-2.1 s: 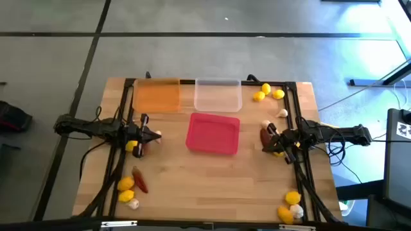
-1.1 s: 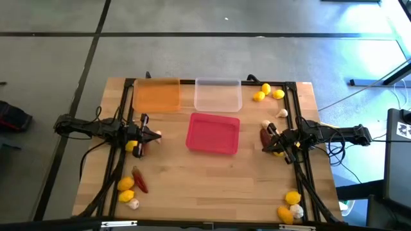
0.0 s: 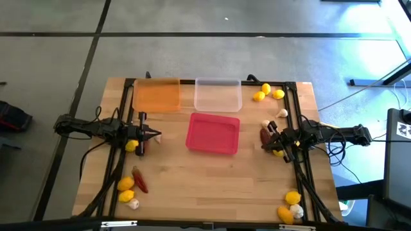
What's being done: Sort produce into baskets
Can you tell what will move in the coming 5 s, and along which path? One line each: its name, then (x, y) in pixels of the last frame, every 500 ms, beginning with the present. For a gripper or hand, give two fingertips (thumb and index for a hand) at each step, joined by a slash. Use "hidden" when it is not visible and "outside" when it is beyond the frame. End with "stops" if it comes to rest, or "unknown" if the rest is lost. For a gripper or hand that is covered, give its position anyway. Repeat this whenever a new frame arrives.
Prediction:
robot's left gripper: (161, 134)/(161, 134) (160, 130)/(160, 130) (156, 118)/(156, 118) (156, 115)/(156, 117) (157, 111)/(158, 120) (163, 118)/(165, 126) (165, 125)/(168, 133) (164, 129)/(168, 136) (157, 130)/(163, 137) (155, 132)/(161, 139) (159, 133)/(161, 137)
robot's right gripper: (261, 146)/(261, 146) (262, 113)/(262, 113) (262, 114)/(262, 114) (261, 116)/(261, 116) stops

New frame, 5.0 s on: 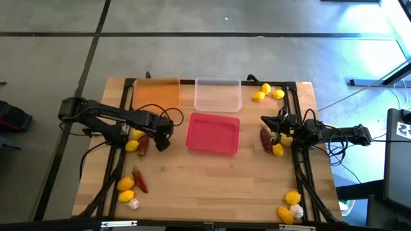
robot's left gripper: (159, 133)/(161, 137) (163, 118)/(166, 123) (159, 93)/(164, 97) (153, 87)/(158, 90) (154, 89)/(160, 93) (156, 89)/(162, 94) (164, 90)/(170, 96) (166, 92)/(172, 98) (166, 94)/(172, 100) stops
robot's right gripper: (261, 118)/(261, 117) (261, 118)/(261, 117) (261, 117)/(261, 117) (261, 117)/(261, 117) (261, 117)/(261, 117) (260, 118)/(260, 118) (262, 114)/(262, 113) (257, 99)/(257, 98) (259, 94)/(260, 91) (265, 99)/(265, 90) (258, 98)/(257, 89)

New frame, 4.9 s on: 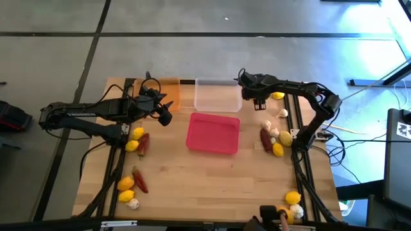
small yellow lemon: hidden hidden (261, 96) hidden hidden (238, 83) (235, 91) (234, 97) (231, 98) (227, 99) (225, 100)
robot's right gripper: (258, 98)/(258, 89) (258, 100)/(257, 92) (261, 100)/(259, 92) (259, 98)/(259, 93) (256, 92)/(256, 86) (238, 85)/(241, 80) (232, 94)/(235, 90) (232, 100)/(234, 95) (236, 94)/(241, 86) (259, 86)/(266, 78) (263, 88)/(271, 81)

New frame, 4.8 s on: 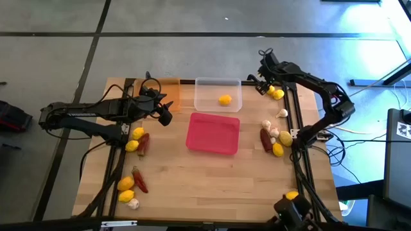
small yellow lemon: (269, 89) (270, 90) (270, 89) hidden (252, 80) (229, 81) (228, 86) (228, 90) (228, 94) stops
hand on the right: outside outside outside outside outside outside outside (254, 229)/(259, 223) (253, 229)/(258, 219) (256, 228)/(261, 217) (277, 229)/(283, 219)
robot's right gripper: (264, 86)/(272, 79) (267, 90)/(275, 83) (266, 91)/(271, 87) (265, 90)/(268, 87) (252, 83)/(255, 80) (231, 84)/(233, 81) (227, 88)/(229, 85) (228, 94)/(230, 91) (230, 97)/(233, 93) (228, 95)/(232, 88) (244, 81)/(249, 74)

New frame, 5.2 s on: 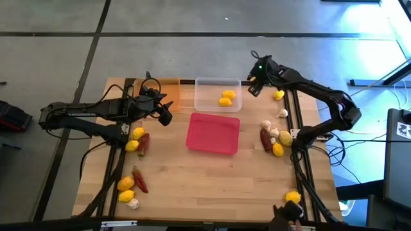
small yellow lemon: (278, 94) (278, 94) (278, 94) (278, 94) (277, 94) (276, 93) (276, 92) (277, 92) (274, 94) (266, 96) (260, 99)
robot's right gripper: (255, 82)/(261, 75) (269, 89)/(276, 85) (272, 94)/(279, 89) (273, 98)/(280, 93) (270, 101)/(276, 96) (261, 97)/(266, 91) (267, 90)/(274, 84) (274, 92)/(281, 87) (272, 96)/(279, 91) (261, 100)/(267, 94) (257, 101)/(262, 95)

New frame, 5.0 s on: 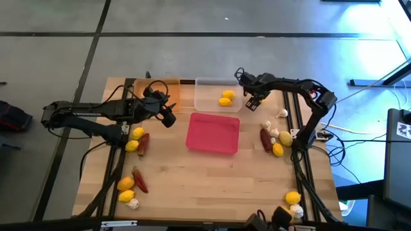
small yellow lemon: (260, 99) (261, 98) (252, 93) (242, 86) (232, 80) (229, 81) (229, 83) (229, 85) stops
robot's right gripper: (257, 101)/(262, 95) (258, 101)/(265, 94) (255, 103)/(260, 97) (252, 94)/(256, 89) (231, 84)/(234, 79) (228, 85)/(232, 81) (228, 87)/(234, 80) (232, 89)/(237, 81) (248, 106)/(253, 97) (257, 125)/(263, 117) (264, 135)/(271, 128)

